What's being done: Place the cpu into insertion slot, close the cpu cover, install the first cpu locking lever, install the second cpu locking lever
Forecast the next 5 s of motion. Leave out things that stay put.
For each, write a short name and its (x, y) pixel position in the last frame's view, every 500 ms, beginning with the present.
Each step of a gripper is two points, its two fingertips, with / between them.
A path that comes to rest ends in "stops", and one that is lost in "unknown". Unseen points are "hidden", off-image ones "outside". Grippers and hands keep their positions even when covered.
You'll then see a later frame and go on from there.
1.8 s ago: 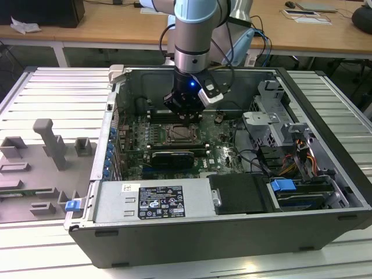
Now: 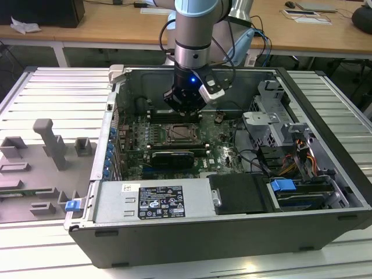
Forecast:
gripper: (187, 122)/(186, 122) (187, 123)/(186, 123) (187, 124)/(187, 124) (187, 124)/(187, 124) (188, 117)/(187, 117) (188, 118)/(188, 118) (189, 122)/(189, 122) (190, 127)/(189, 127) (190, 130)/(189, 130) (190, 132)/(189, 132) (189, 133)/(189, 133)

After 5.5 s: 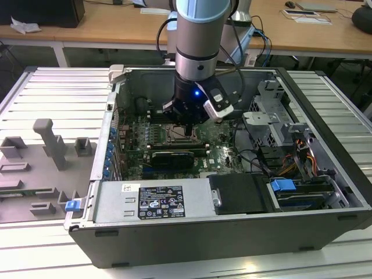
gripper: (188, 135)/(188, 135) (186, 136)/(186, 136) (180, 137)/(179, 137) (177, 139)/(177, 139) (174, 139)/(174, 139) (172, 141)/(172, 141) (170, 142)/(170, 142) (168, 143)/(168, 143) stops

